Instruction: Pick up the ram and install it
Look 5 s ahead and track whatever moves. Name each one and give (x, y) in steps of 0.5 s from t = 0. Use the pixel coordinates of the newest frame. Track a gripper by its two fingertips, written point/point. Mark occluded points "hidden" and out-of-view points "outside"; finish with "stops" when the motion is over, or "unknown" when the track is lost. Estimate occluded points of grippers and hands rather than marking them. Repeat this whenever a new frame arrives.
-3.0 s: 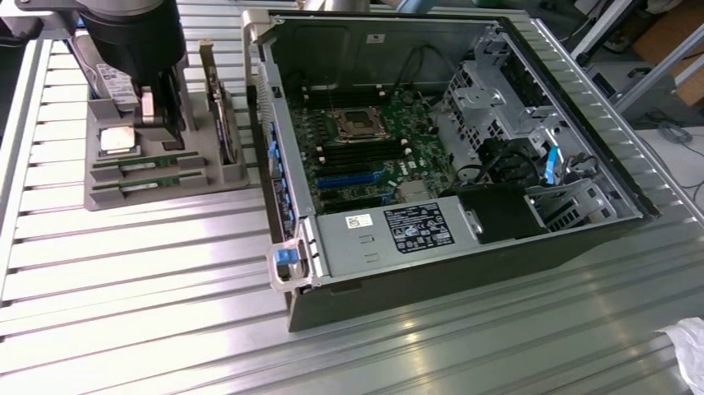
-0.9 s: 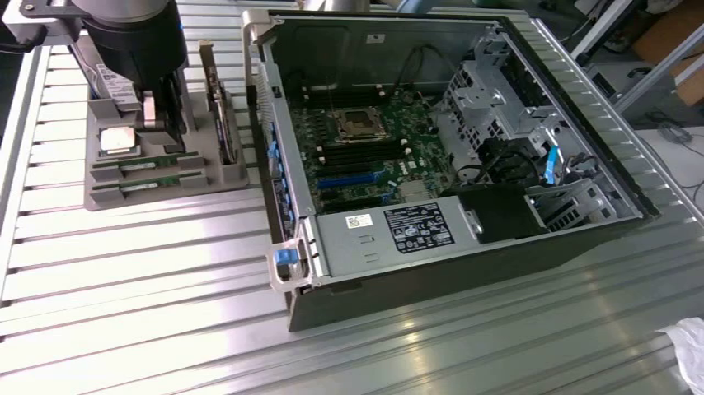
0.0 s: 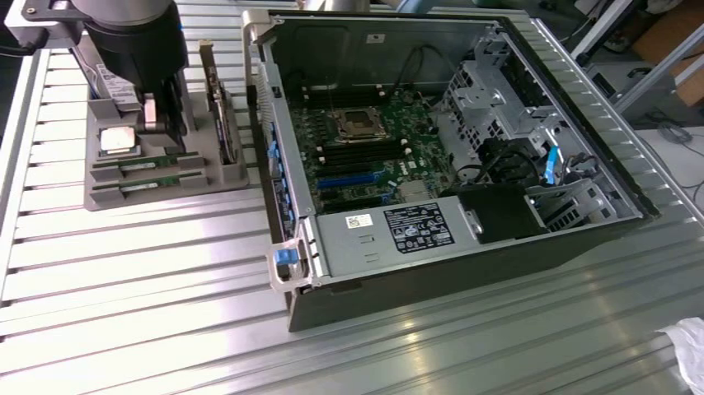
robot gripper: (175, 153)/(175, 144) (176, 153)/(176, 144) (176, 154)/(176, 145) (176, 156)/(176, 147) (175, 156)/(175, 148) (173, 158)/(173, 149) (168, 160)/(168, 151) (164, 162)/(164, 153) (161, 164)/(161, 155) (158, 165)/(158, 156) (156, 167)/(156, 159)

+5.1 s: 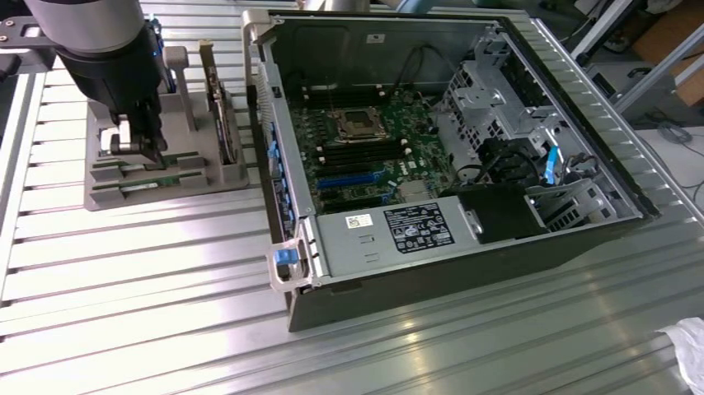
robot gripper: (155, 168)/(155, 159) (153, 171)/(153, 162) (152, 173)/(152, 164) (152, 174)/(152, 166) (152, 177)/(152, 168) (152, 178)/(152, 169) (152, 179)/(152, 171) stops

